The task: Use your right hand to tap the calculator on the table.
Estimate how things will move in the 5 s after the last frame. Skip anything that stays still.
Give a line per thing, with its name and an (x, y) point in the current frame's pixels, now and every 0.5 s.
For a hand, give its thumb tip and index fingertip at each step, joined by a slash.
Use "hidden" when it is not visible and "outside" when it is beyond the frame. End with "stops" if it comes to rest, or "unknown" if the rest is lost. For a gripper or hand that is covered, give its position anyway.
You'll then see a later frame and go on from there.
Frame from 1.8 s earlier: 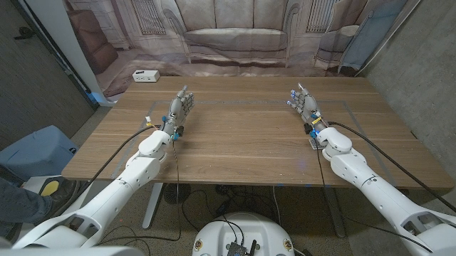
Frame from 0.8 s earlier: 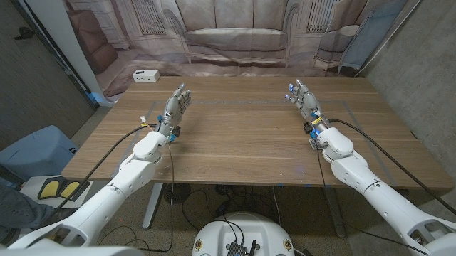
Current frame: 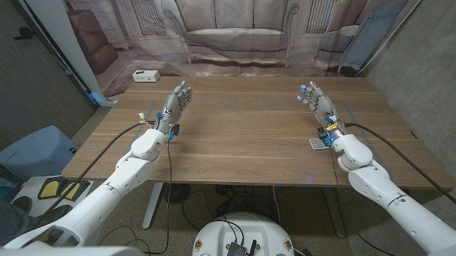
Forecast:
left robot hand: (184, 81)/(190, 88) (187, 80)/(192, 87) (186, 79)/(192, 86) (186, 77)/(192, 84) (188, 75)/(193, 82) (193, 74)/(198, 81) (198, 72)/(202, 79) (201, 71)/(204, 78) stops
right robot hand: (311, 82)/(302, 86) (323, 83)/(312, 87) (330, 88)/(317, 91) (335, 93)/(321, 96) (340, 100)/(325, 102) (344, 106)/(330, 107) (345, 111)/(334, 111) (343, 116)/(338, 114) (339, 121)/(339, 116) (332, 124)/(337, 117) (326, 126)/(333, 117)

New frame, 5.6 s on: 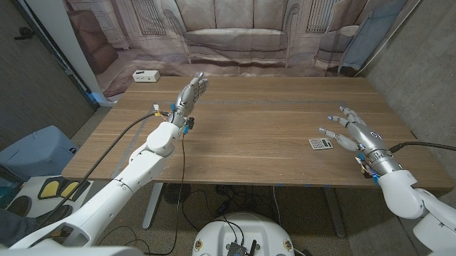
right robot hand: (320, 129)/(328, 117) (315, 133)/(323, 121) (313, 134)/(321, 124) (311, 135)/(319, 126) (315, 138)/(317, 129) (315, 140)/(316, 132) (314, 142)/(316, 135) (313, 142)/(316, 135) (313, 144)/(316, 138) stops

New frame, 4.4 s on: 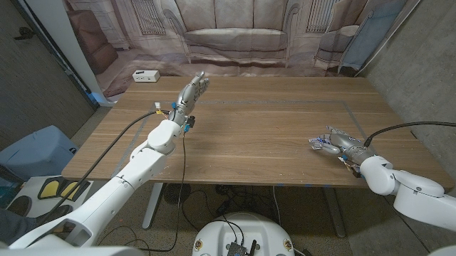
right robot hand: (313, 145)/(316, 140) (313, 145)/(316, 140) (313, 145)/(316, 140) (312, 145)/(316, 140) (313, 144)/(316, 140) (313, 144)/(316, 140) (311, 142)/(316, 137) (311, 139)/(317, 132) (315, 139)/(318, 124) (315, 137)/(320, 120) (312, 133)/(318, 117)

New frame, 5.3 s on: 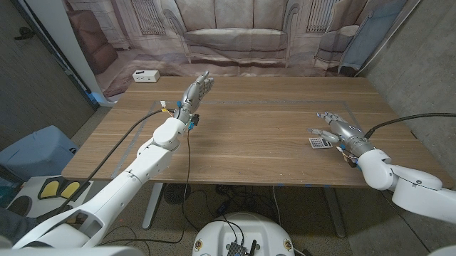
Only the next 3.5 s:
right robot hand: (310, 130)/(317, 114) (306, 122)/(314, 109) (303, 117)/(312, 104) (301, 111)/(309, 99) (300, 105)/(307, 95) (301, 98)/(305, 91) (303, 90)/(300, 87) (303, 86)/(296, 86)

